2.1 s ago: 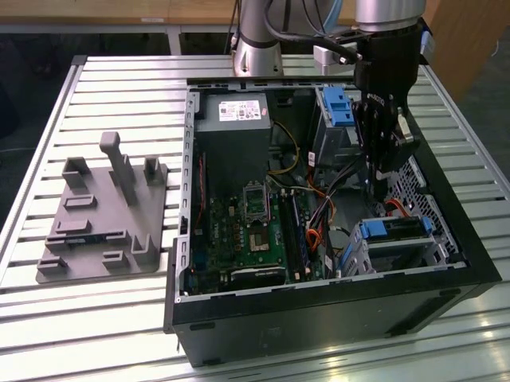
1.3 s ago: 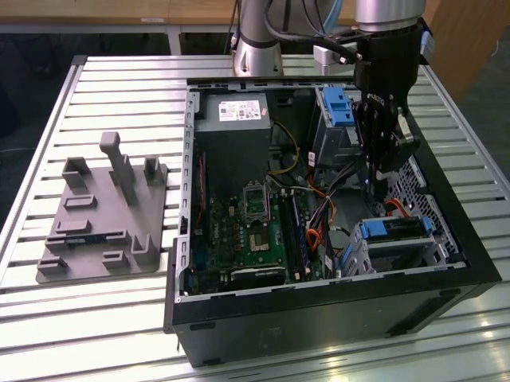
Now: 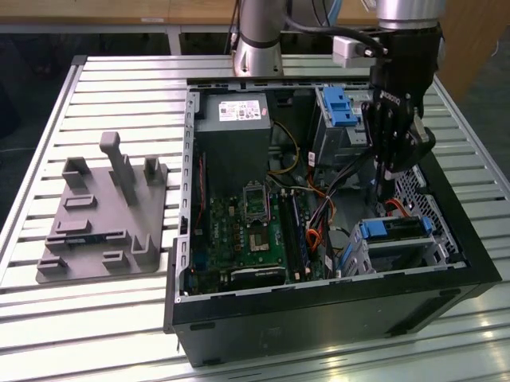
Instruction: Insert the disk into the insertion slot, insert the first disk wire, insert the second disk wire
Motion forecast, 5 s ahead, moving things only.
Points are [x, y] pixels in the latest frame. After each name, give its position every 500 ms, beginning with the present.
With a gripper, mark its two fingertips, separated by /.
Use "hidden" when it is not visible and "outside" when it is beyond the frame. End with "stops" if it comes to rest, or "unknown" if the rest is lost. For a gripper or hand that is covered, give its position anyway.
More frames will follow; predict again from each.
blue disk cable connector: [378, 185] [382, 184] [386, 184] [384, 181] [383, 177] [382, 174] [382, 171] [381, 169] stops
gripper: [384, 179]/[386, 181] [389, 178]/[391, 179] [392, 177]/[394, 179] [389, 175]/[391, 177] [386, 172]/[388, 174] [385, 168]/[387, 170] [385, 166]/[387, 168] [383, 166]/[385, 168] stops

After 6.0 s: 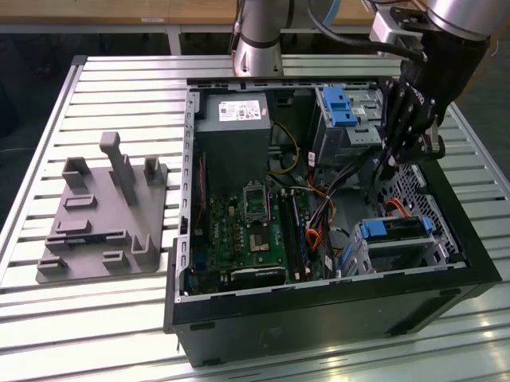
blue disk cable connector: [380, 164] [384, 168] [386, 174] [387, 176] [387, 177] [387, 177] [387, 177] [388, 179] [389, 181] [391, 183] [392, 185]
gripper: [382, 160]/[384, 162] [387, 164]/[388, 166] [390, 169]/[392, 171] [390, 170]/[391, 173] [390, 171]/[391, 173] [390, 171]/[391, 173] [391, 173]/[392, 175] [393, 176]/[394, 178] [395, 176]/[396, 179] stops

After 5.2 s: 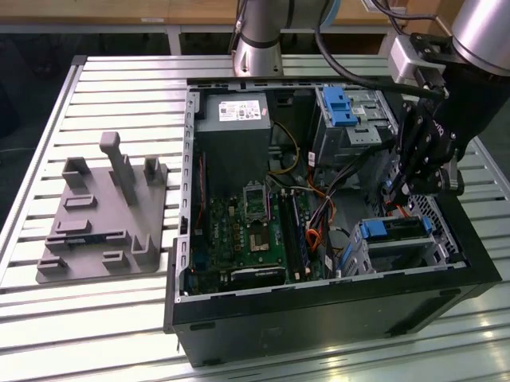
blue disk cable connector: [392, 186] [393, 188] [394, 191] [396, 194] [397, 196] stops
gripper: [398, 179]/[399, 182] [398, 180]/[399, 182] [400, 184]/[402, 187] [402, 187]/[403, 189] [403, 188]/[404, 191] stops

